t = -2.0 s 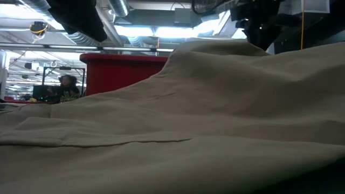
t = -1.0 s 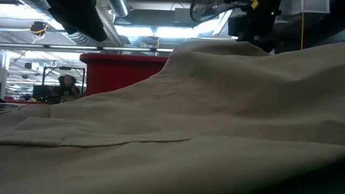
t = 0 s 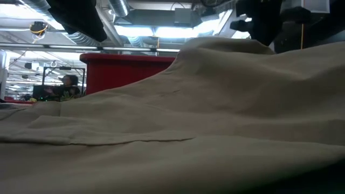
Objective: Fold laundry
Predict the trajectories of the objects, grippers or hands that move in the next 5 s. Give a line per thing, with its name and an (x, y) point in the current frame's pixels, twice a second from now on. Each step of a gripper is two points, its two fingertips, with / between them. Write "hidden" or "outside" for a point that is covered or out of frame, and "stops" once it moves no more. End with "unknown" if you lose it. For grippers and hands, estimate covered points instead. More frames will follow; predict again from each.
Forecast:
right gripper: (264, 47)/(268, 47) (261, 48)/(269, 49) (269, 52)/(285, 54) (283, 40)/(304, 35) (295, 17)/(321, 0) outside outside outside outside outside outside

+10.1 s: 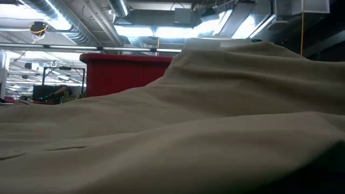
khaki trousers: (182, 127) (183, 127) (183, 128) (183, 128) (182, 128) (182, 128) (184, 128) (180, 121) (168, 99) (160, 75) (146, 67)

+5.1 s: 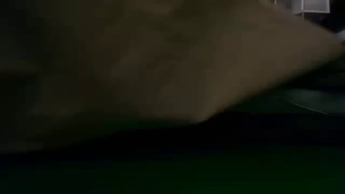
khaki trousers: (143, 66) (113, 63) (104, 69) (98, 75) (94, 80) (92, 85) stops
left gripper: outside outside outside outside outside (26, 74)/(32, 72) outside outside outside outside (47, 38)/(54, 35)
right gripper: outside (209, 12)/(213, 12) (195, 28)/(199, 29) (190, 38)/(194, 39) (191, 43)/(195, 44) (192, 47)/(196, 48) (195, 49)/(202, 50) (206, 33)/(216, 33) (220, 37)/(232, 38) (234, 46)/(248, 48) (245, 56)/(261, 58)

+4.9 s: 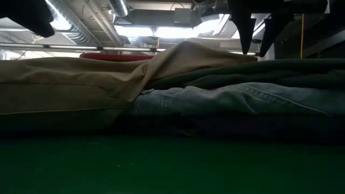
khaki trousers: (93, 87) (93, 87) (93, 87) (95, 94) (101, 91) (106, 86) (110, 83) (115, 81) (119, 85) stops
left gripper: (46, 37)/(53, 33) (52, 44)/(58, 41) (51, 53)/(57, 50) (16, 96)/(23, 94) outside outside outside outside outside outside outside
right gripper: (245, 54)/(261, 57) (245, 60)/(259, 62) (247, 65)/(256, 66) (258, 63)/(262, 64) (286, 57)/(290, 57) (296, 55)/(305, 57) (289, 47)/(311, 46) (261, 25)/(291, 21) (220, 22)/(238, 23) (183, 45)/(197, 48) (174, 60)/(188, 63)

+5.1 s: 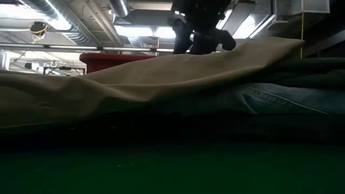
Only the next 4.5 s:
khaki trousers: (120, 87) (114, 91) (107, 90) (102, 92) (102, 96) stops
right gripper: (174, 63)/(188, 66) (179, 72)/(187, 74) (173, 66)/(178, 68) (172, 70)/(176, 71) (177, 79)/(183, 81) (183, 76)/(190, 77) (188, 66)/(196, 67) (194, 47)/(211, 50) (234, 47)/(257, 49) (244, 41)/(271, 44)

